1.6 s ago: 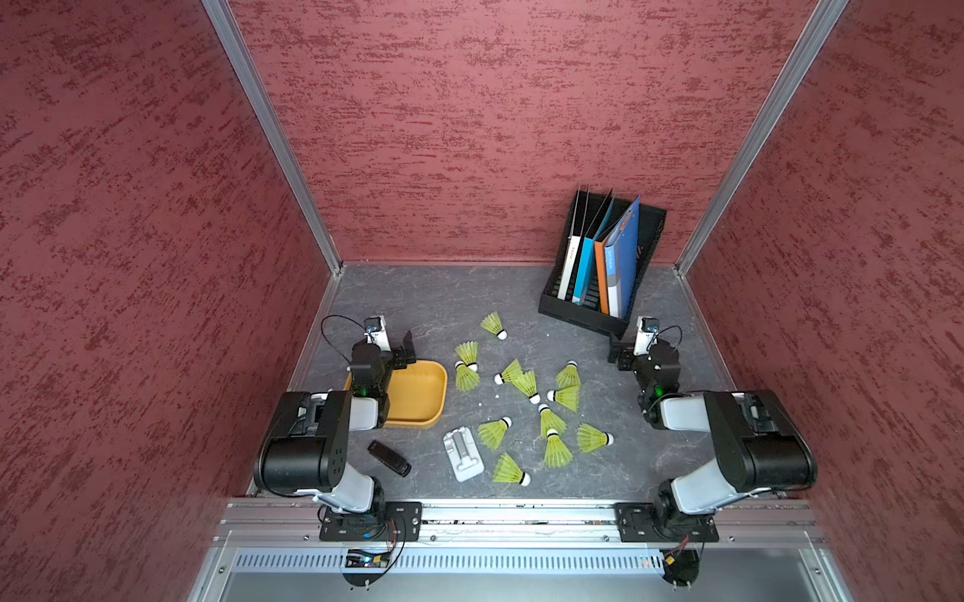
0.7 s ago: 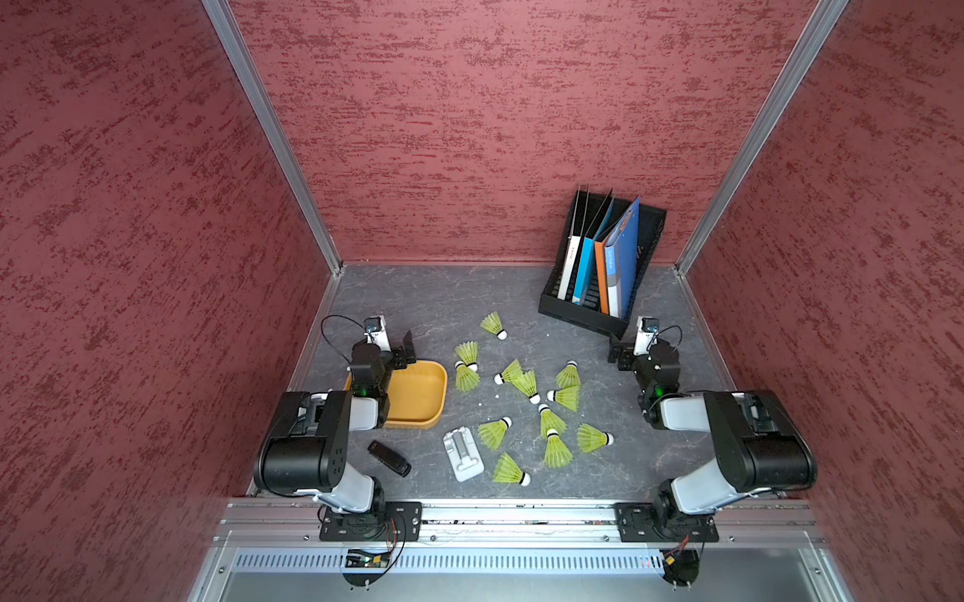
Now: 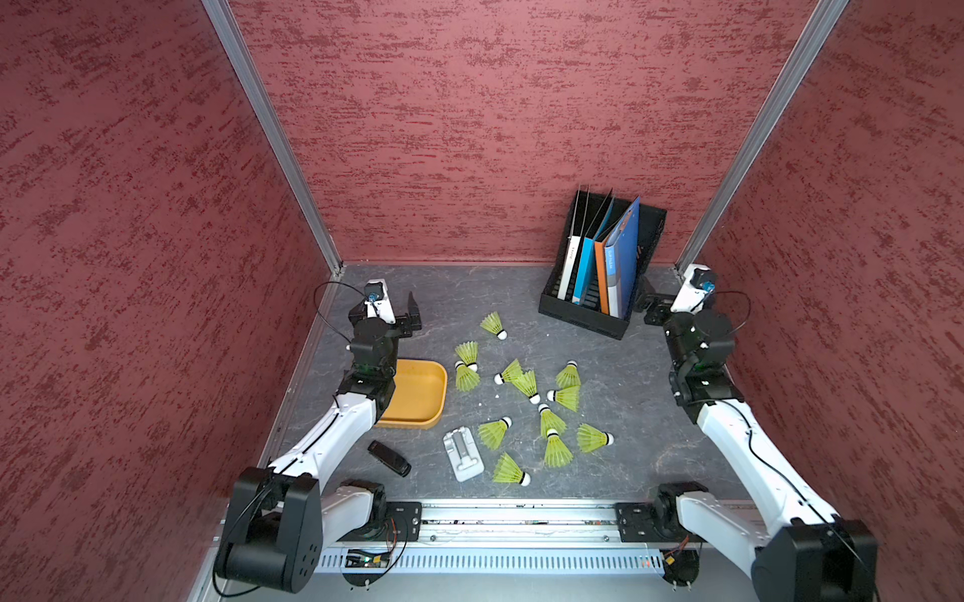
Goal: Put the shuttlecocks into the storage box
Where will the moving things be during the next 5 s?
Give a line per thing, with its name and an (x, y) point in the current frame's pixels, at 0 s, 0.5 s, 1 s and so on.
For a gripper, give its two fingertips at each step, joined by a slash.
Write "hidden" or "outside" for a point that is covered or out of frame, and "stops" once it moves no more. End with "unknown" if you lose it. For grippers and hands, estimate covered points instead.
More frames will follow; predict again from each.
orange storage box: (393, 391) (393, 391) (393, 391) (393, 391) (393, 391) (392, 380) (392, 371) (405, 344) (432, 312) (461, 308) (489, 317)
yellow shuttlecock: (494, 325) (494, 325) (494, 325) (494, 325) (494, 325) (494, 325) (494, 325) (494, 325) (494, 325) (503, 334) (518, 349)
robot's left gripper: (369, 298)/(410, 294) (347, 264)/(391, 248) (356, 335)/(389, 314) (341, 366)/(372, 355) (335, 391)/(355, 383) (338, 389)/(352, 384) (342, 386)/(345, 385) (352, 355)/(354, 354) (391, 322)/(394, 321) (422, 311)/(424, 310) (446, 320)/(448, 319)
robot's right gripper: (643, 276)/(686, 282) (651, 230)/(679, 247) (559, 296)/(592, 302) (488, 362)/(520, 351) (474, 379)/(504, 362) (463, 388)/(493, 373) (463, 388)/(492, 373) (484, 363)/(515, 357) (503, 342)/(535, 343) (519, 332)/(551, 335) (552, 331)/(584, 338)

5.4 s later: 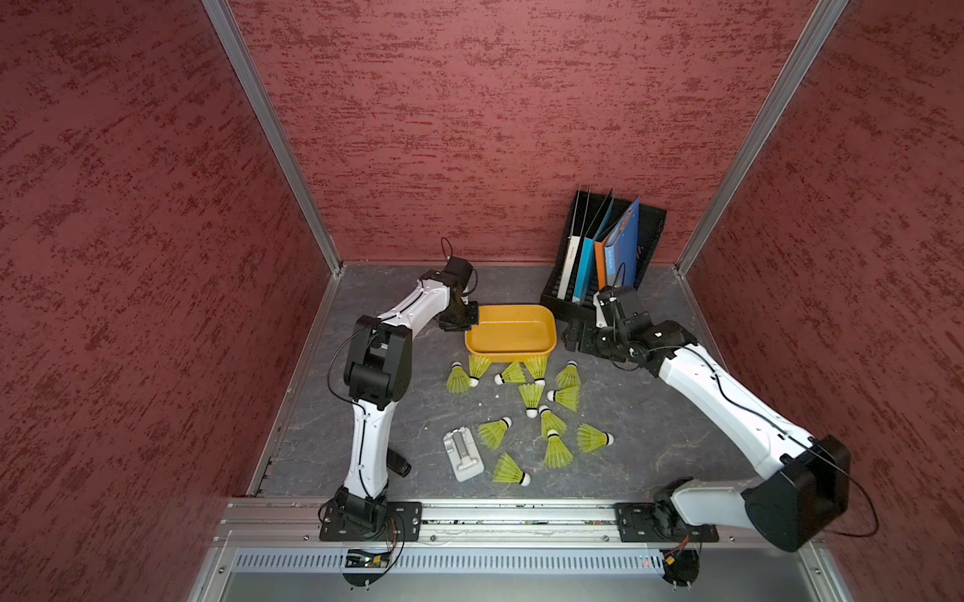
orange storage box: (511, 331) (527, 349) stops
yellow shuttlecock: (536, 369) (544, 393) stops
yellow shuttlecock: (565, 397) (566, 420) stops
robot's left gripper: (468, 329)/(470, 329) (483, 344)/(485, 344) (484, 347)/(486, 347) (470, 347)/(495, 345) (462, 336)/(498, 334) (472, 387)/(506, 394) (470, 438)/(501, 455) (470, 475)/(500, 503) (466, 471)/(497, 496) stops
robot's right gripper: (564, 336)/(598, 344) (570, 343)/(604, 352) (574, 349)/(607, 358) (565, 366)/(597, 370) (551, 405)/(580, 394) (532, 450)/(551, 426) (526, 488)/(537, 461) (521, 494)/(529, 472) (521, 493)/(528, 474) (513, 486)/(520, 471) (515, 483)/(521, 472)

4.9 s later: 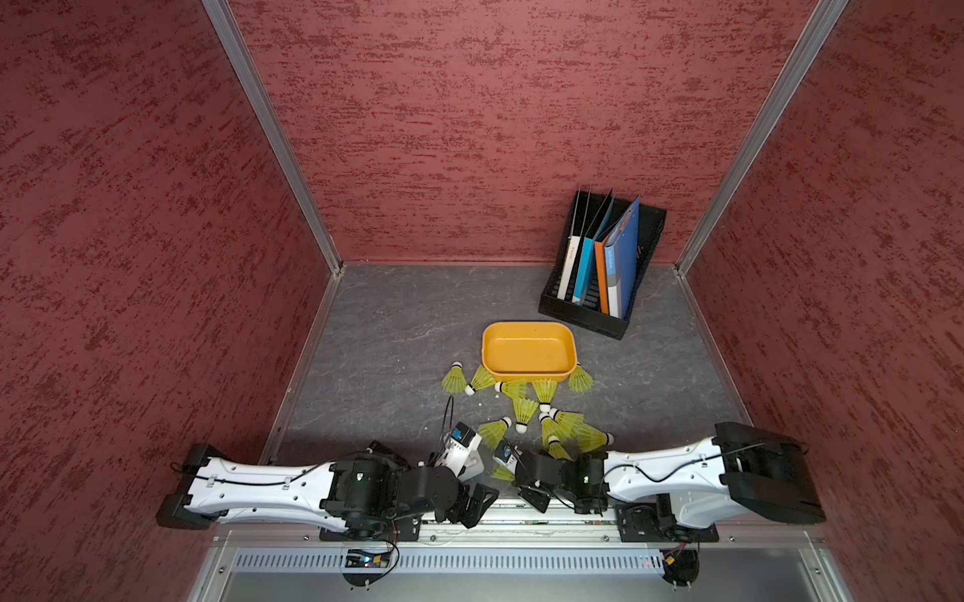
yellow shuttlecock: (508, 471) (508, 405) (533, 336) (542, 342) (547, 347) hidden hidden hidden (553, 352) stops
robot's left gripper: (466, 470)/(497, 495) (477, 432)/(513, 448) (471, 355)/(503, 351) (488, 348)/(518, 344) (499, 348)/(529, 344) (501, 347)/(531, 343) (501, 348)/(530, 345) (500, 348)/(529, 344) (500, 348)/(529, 345) (496, 346)/(526, 344) (479, 339)/(510, 349)
robot's right gripper: (515, 484)/(520, 473) (511, 418)/(519, 410) (532, 348)/(542, 346) (544, 356)/(553, 354) (549, 360)/(558, 358) (551, 360)/(561, 359) (551, 357)/(562, 356) (550, 358)/(563, 355) (549, 353)/(568, 351) (548, 336)/(575, 335) (530, 369)/(564, 354)

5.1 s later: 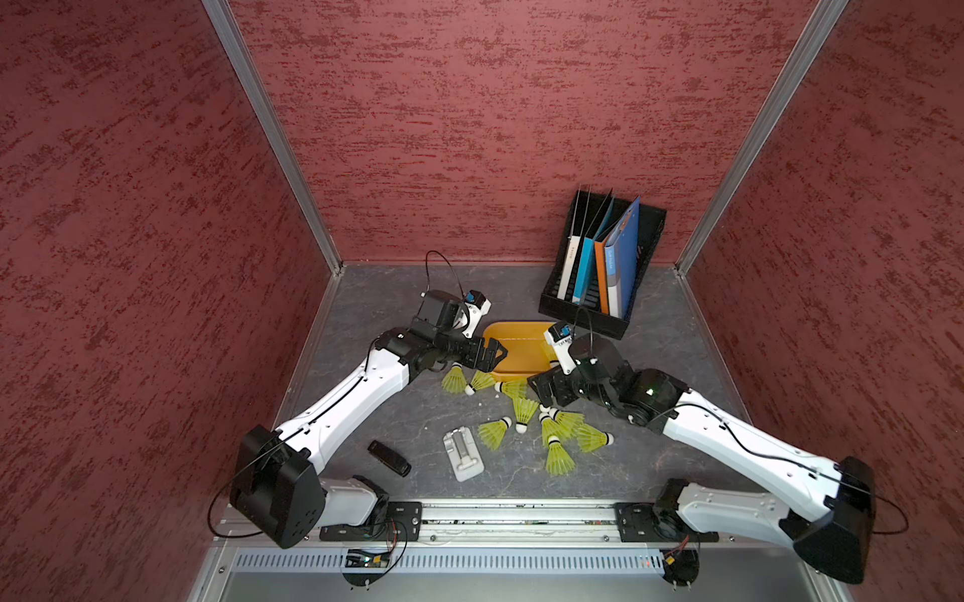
robot's left gripper: (476, 342)/(506, 354) (492, 383)/(518, 395) (512, 425)/(539, 425) (510, 437)/(534, 434) (511, 435)/(534, 435) (509, 429)/(530, 432) (517, 425)/(534, 428) (523, 424)/(538, 428) (523, 426)/(534, 428) (526, 429)/(536, 432) (523, 422)/(534, 424)
robot's right gripper: (530, 380)/(564, 362) (538, 407)/(571, 389) (566, 418)/(604, 410) (564, 416)/(601, 416) (563, 416)/(600, 417) (569, 424)/(604, 427) (579, 422)/(612, 441) (580, 418)/(611, 440) (579, 418)/(610, 439) (578, 413)/(609, 432) (574, 382)/(607, 395)

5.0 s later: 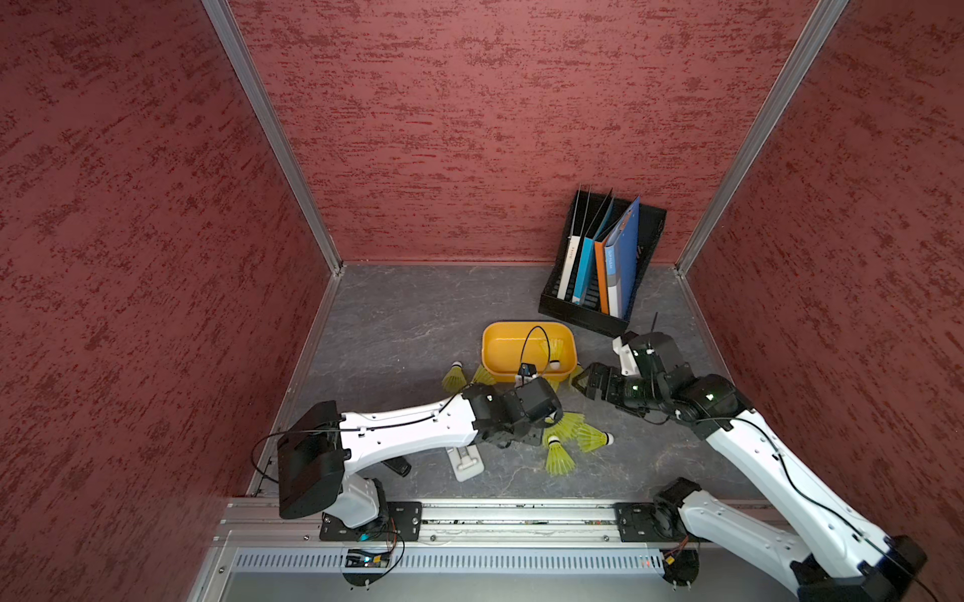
robot's left gripper: (523, 422)/(534, 424) (505, 367)/(515, 366) (502, 354)/(512, 354) (498, 360)/(508, 360) (496, 358)/(506, 359) (494, 358)/(503, 359) (492, 358)/(503, 359) (492, 358)/(504, 360) (496, 354)/(515, 357) (489, 349)/(520, 352) (477, 361)/(517, 362)
robot's right gripper: (574, 382)/(607, 395) (563, 362)/(596, 374) (561, 338)/(590, 355) (560, 336)/(588, 353) (562, 333)/(589, 351) (562, 332)/(588, 351) (562, 332)/(588, 351) (562, 332)/(588, 351) (564, 333)/(590, 352) (561, 344)/(589, 357) (545, 388)/(576, 392)

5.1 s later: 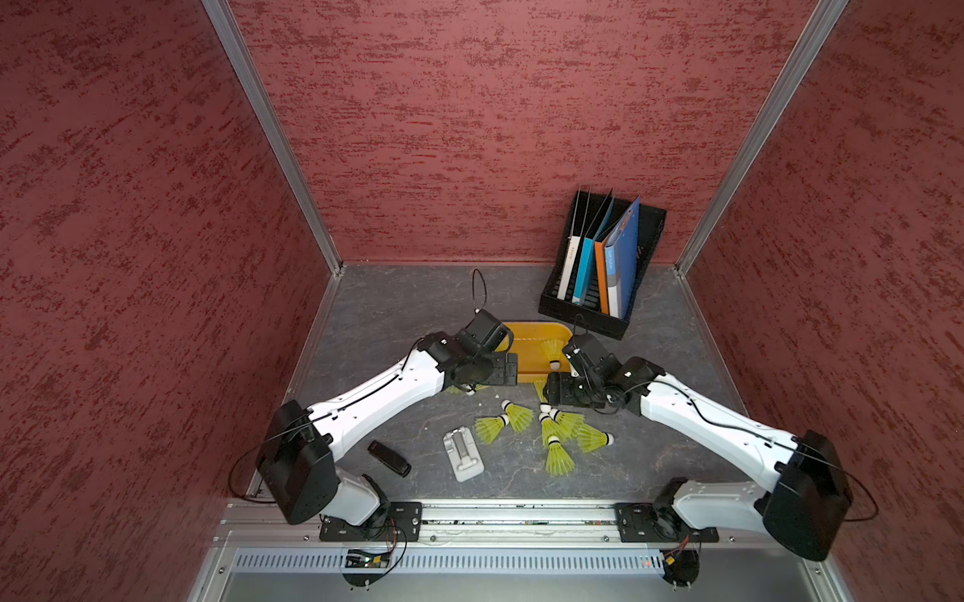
yellow shuttlecock: (545, 394) (545, 394) (545, 394) (545, 394) (545, 394) (545, 394) (546, 394) (546, 380) (543, 359) (535, 348) (535, 346)
yellow shuttlecock: (593, 438) (593, 438) (593, 438) (595, 442) (602, 458) stops
robot's left gripper: (475, 371)/(514, 372) (471, 399)/(508, 401) (469, 412)/(504, 414) (472, 412)/(507, 415) (474, 411)/(509, 413) (475, 412)/(510, 414) (479, 413)/(514, 416) (482, 413)/(517, 417) (489, 388)/(523, 389) (478, 364)/(508, 355) (481, 364)/(511, 355)
robot's right gripper: (545, 392)/(574, 394) (538, 399)/(562, 399) (538, 403)/(557, 403) (539, 406)/(554, 406) (541, 407)/(552, 407) (541, 407)/(551, 407) (542, 409)/(552, 410) (545, 412)/(555, 413) (543, 381)/(553, 383) (528, 362)/(538, 363) (528, 360)/(537, 360)

